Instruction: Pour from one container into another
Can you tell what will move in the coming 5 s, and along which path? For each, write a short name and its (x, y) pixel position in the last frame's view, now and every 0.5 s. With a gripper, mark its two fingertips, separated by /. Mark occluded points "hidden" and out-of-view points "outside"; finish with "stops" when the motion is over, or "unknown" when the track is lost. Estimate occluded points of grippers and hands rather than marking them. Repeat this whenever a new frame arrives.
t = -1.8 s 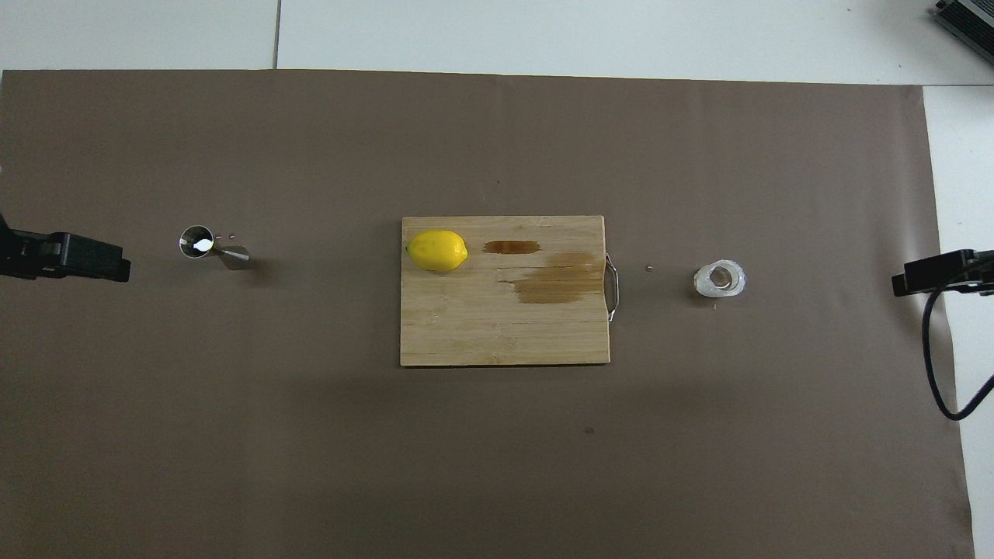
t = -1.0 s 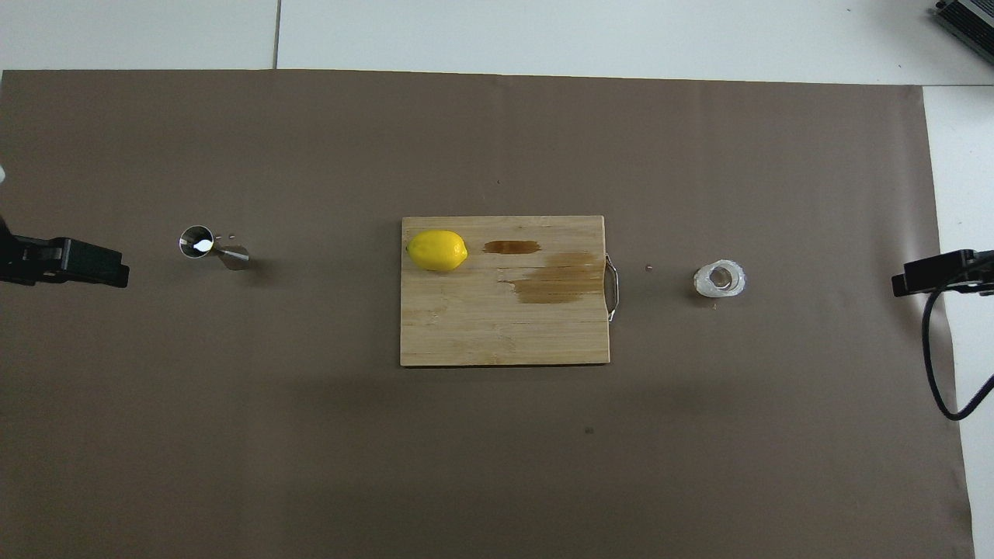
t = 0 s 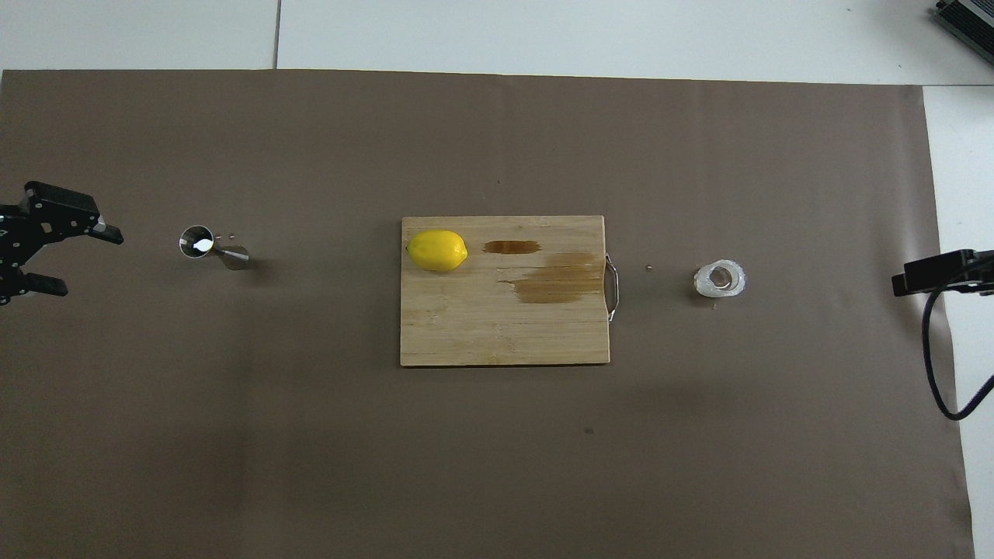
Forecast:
robot's left gripper: (114, 236)/(62, 285) (133, 221)/(119, 289) (127, 224)/(140, 289) (144, 223)/(163, 279) (169, 228)/(188, 283) (185, 227)/(206, 280) (189, 226)/(211, 279) (187, 223)/(210, 276) (190, 224)/(211, 273) (190, 218)/(213, 264) (194, 217)/(216, 260)

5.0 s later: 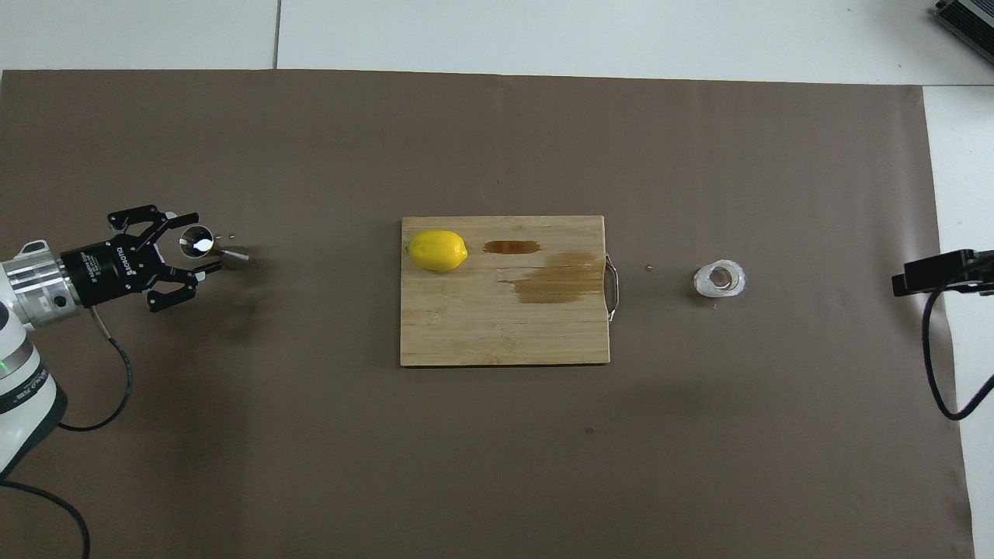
steel jigger: (213, 247) (213, 247) (212, 241) (244, 217) (327, 196) (427, 208) (511, 232) (554, 247) (563, 252) (564, 255) (565, 261)
robot's left gripper: (194, 217)/(216, 260) (193, 218)/(214, 258) (196, 222)/(211, 249) (222, 188)/(237, 217) (326, 165)/(342, 194) (422, 172)/(444, 198) (509, 215)/(532, 240) (550, 224)/(573, 248) (556, 232)/(578, 256) (557, 237)/(578, 261) (555, 237)/(580, 265)

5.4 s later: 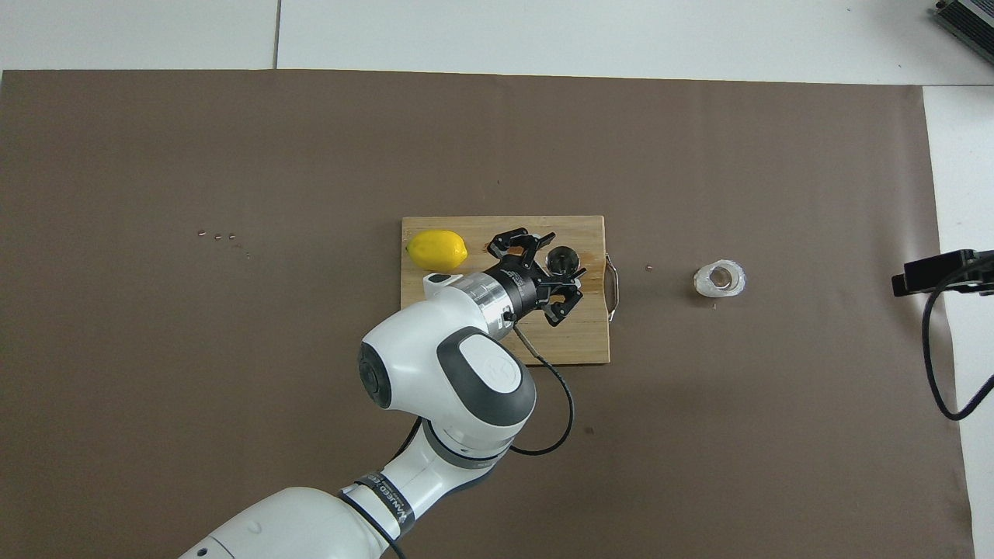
small clear glass: (719, 279) (719, 279) (719, 279) (719, 279) (719, 279) (719, 279) (719, 279) (719, 279) (719, 279) (717, 274) (704, 255)
robot's left gripper: (552, 235)/(581, 267) (545, 231)/(584, 275) (559, 240)/(598, 287) (563, 219)/(602, 272) (513, 177)/(539, 240) (447, 202)/(443, 268) (375, 198)/(351, 257) (298, 192)/(256, 240) (213, 205)/(151, 235) (158, 218)/(84, 234) (124, 240)/(39, 247)
robot's right gripper: (982, 285)/(901, 286) (981, 286)/(901, 287) (973, 285)/(895, 295) (936, 254)/(885, 305) (853, 244)/(837, 304) (791, 237)/(784, 293) (739, 248)/(736, 301) (717, 253)/(716, 305) (710, 257)/(709, 308) (706, 264)/(705, 291) (695, 245)/(693, 273)

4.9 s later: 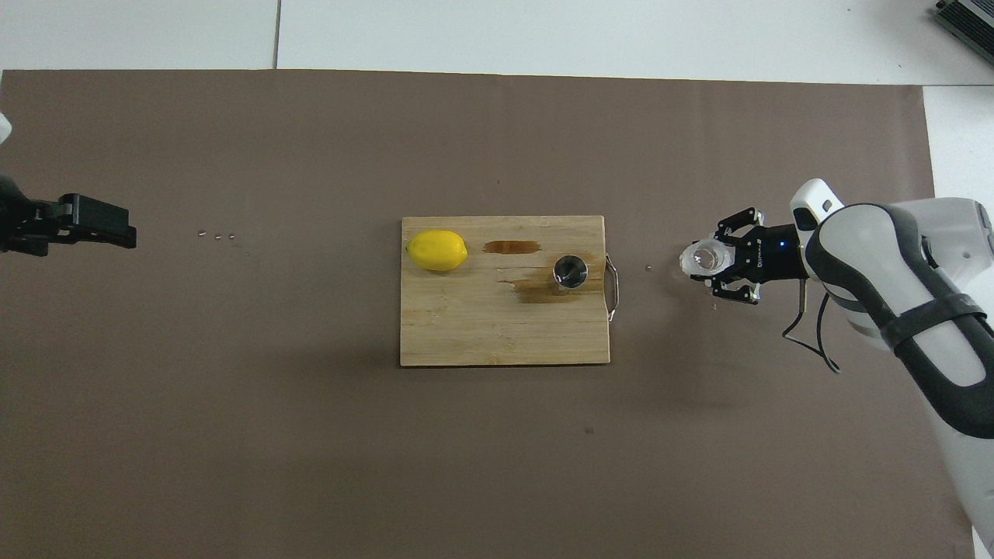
small clear glass: (705, 258) (699, 236) (679, 236) (641, 250) (613, 261) (612, 264) (605, 264) (599, 264) (591, 265) stops
robot's left gripper: (127, 236)/(43, 244) (126, 246)/(39, 252) (122, 247)/(35, 254) (131, 250)/(45, 254) stops
robot's right gripper: (693, 248)/(691, 277) (691, 225)/(687, 255) (672, 226)/(669, 258) (640, 240)/(637, 271) (620, 250)/(618, 283) (622, 250)/(620, 283) (614, 249)/(613, 282) (614, 244)/(614, 278) stops

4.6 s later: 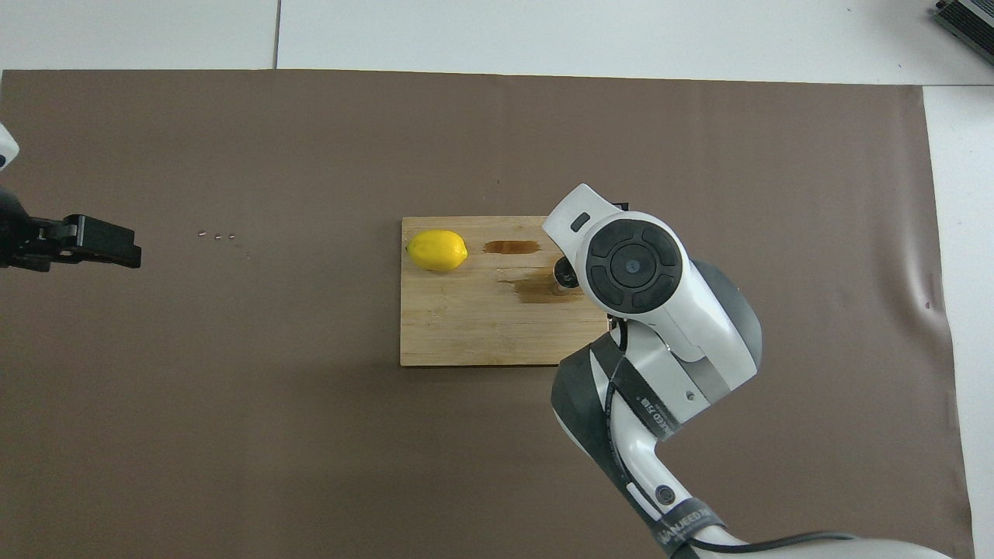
small clear glass: (587, 266) (586, 267) (586, 267) (587, 265) (591, 260) (609, 249) (657, 231) (689, 245) (718, 266) (708, 279) (710, 278)
robot's right gripper: (614, 241)/(615, 274) (613, 240)/(614, 274) (613, 241)/(614, 275) (609, 237)/(610, 271) (602, 241)/(601, 275) (619, 231)/(615, 266) (656, 217)/(651, 251) (711, 236)/(706, 267) (711, 252)/(704, 281) (699, 266)/(696, 294) (707, 251)/(699, 303)

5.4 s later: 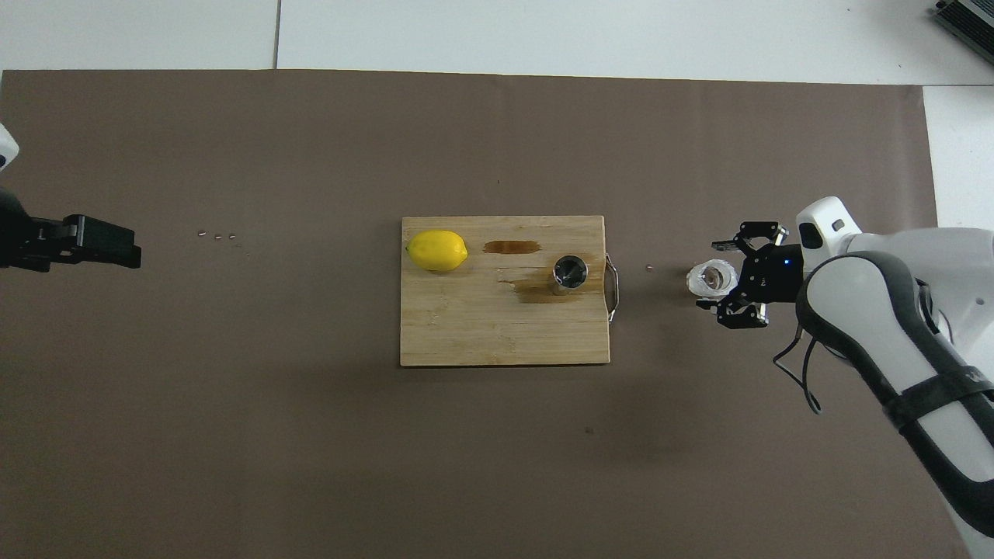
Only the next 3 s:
robot's right gripper: (716, 249)/(701, 302) (754, 266)/(724, 309) (819, 286)/(766, 311) (907, 287)/(833, 291) (959, 276)/(880, 278) (963, 279)/(883, 278) (969, 272)/(889, 270)

